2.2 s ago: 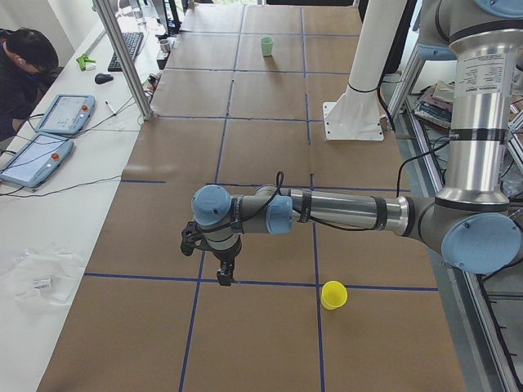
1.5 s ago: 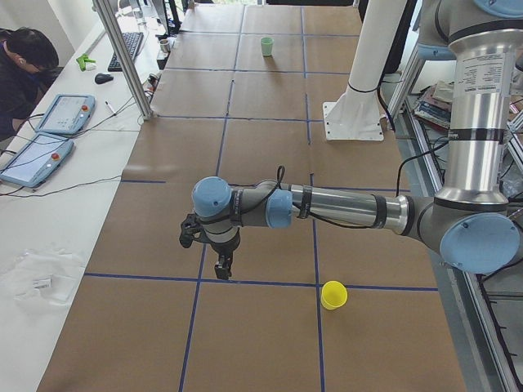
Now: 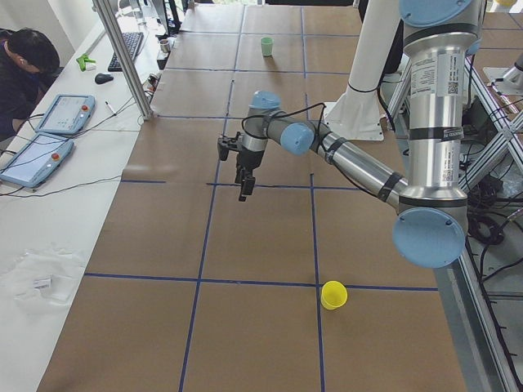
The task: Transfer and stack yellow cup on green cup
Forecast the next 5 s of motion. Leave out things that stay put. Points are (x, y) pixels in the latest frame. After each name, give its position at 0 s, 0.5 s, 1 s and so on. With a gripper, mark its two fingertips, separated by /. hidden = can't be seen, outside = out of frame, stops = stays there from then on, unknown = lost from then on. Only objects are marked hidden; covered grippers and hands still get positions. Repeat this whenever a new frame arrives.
yellow cup: (333, 296) (333, 296) (333, 296) (333, 296) (333, 296) (333, 296) (334, 297) (336, 300) (337, 303) (311, 307) (285, 311)
robot's left gripper: (250, 202)/(243, 186) (280, 217)/(262, 204) (312, 231)/(286, 224) (341, 242)/(314, 239) (345, 261)/(319, 258) (346, 286)/(319, 283) (348, 302)/(321, 299) (349, 308)/(322, 304) (348, 315)/(324, 312) (336, 321)/(315, 317) (295, 327)/(274, 321)

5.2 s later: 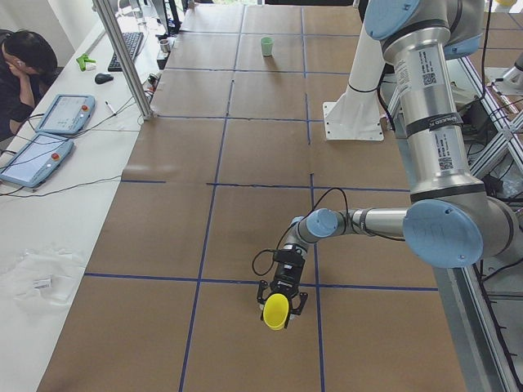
yellow cup: (276, 312) (235, 301) (196, 271) (166, 204) (163, 144) (176, 102) (195, 90) (214, 79) (223, 77) (227, 79) (228, 80)
robot's left gripper: (281, 328)/(260, 321) (247, 328)/(228, 317) (194, 292)/(184, 277) (159, 220)/(157, 206) (151, 149)/(153, 137) (172, 108)/(176, 98) (195, 88)/(199, 80) (211, 81)/(214, 74) (218, 83)/(221, 76) (221, 84)/(224, 78) (223, 87)/(226, 80)
robot's right gripper: (266, 7)/(265, 1) (266, 7)/(265, 2) (267, 8)/(265, 2) (267, 9)/(266, 3) (267, 9)/(266, 3) (263, 9)/(261, 3) (251, 14)/(251, 9) (239, 23)/(241, 18) (232, 33)/(234, 28) (221, 44)/(226, 38) (218, 54)/(224, 46)

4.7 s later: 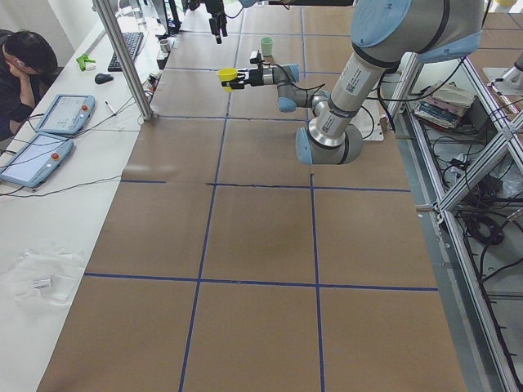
yellow cup: (228, 79) (229, 80) (229, 81) (230, 82) (230, 82) (230, 82) (229, 80) (226, 75) (219, 66) (213, 54) (211, 36)
robot's left gripper: (222, 85)/(224, 79) (224, 88)/(226, 80) (224, 88)/(226, 80) (224, 88)/(226, 80) (224, 88)/(226, 80) (224, 88)/(226, 80) (224, 87)/(226, 80) (224, 89)/(226, 80) (225, 93)/(228, 82) (223, 95)/(226, 84) (208, 93)/(213, 83)
robot's right gripper: (219, 48)/(224, 41) (217, 57)/(223, 49) (218, 69)/(223, 59) (224, 76)/(228, 66) (228, 78)/(230, 70) (230, 79)/(232, 73) (231, 77)/(231, 76) (228, 71)/(228, 71) (216, 54)/(216, 54) (202, 31)/(202, 31) (209, 27)/(209, 27)

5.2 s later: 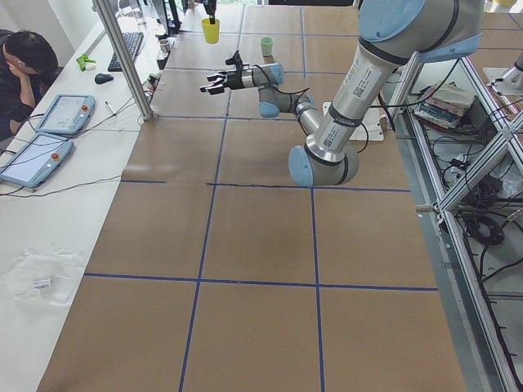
yellow cup: (211, 30) (225, 27) (239, 26) (254, 25) (260, 27) (262, 31) (265, 32) (267, 35) (267, 42) stops
robot's left gripper: (201, 91)/(207, 81) (185, 108)/(193, 99) (183, 141)/(192, 130) (198, 163)/(207, 149) (214, 163)/(221, 148) (217, 158)/(223, 143) (217, 157)/(223, 142) (217, 157)/(223, 142) (217, 157)/(223, 142) (206, 167)/(216, 153) (196, 206)/(211, 187)
robot's right gripper: (213, 26)/(213, 26) (229, 22)/(229, 22) (243, 20)/(243, 20) (256, 20)/(256, 20) (261, 26)/(261, 26) (262, 29)/(262, 29) (265, 29)/(265, 29) (266, 30)/(266, 30) (267, 32)/(265, 26) (271, 20)/(268, 13) (277, 11)/(275, 3)

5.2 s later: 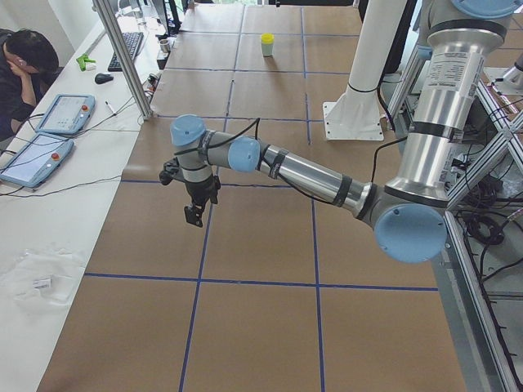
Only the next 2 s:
robot's left gripper: (200, 225)/(214, 204) (237, 274)/(246, 247) (251, 287)/(258, 258) (255, 290)/(261, 261) (256, 290)/(262, 261)

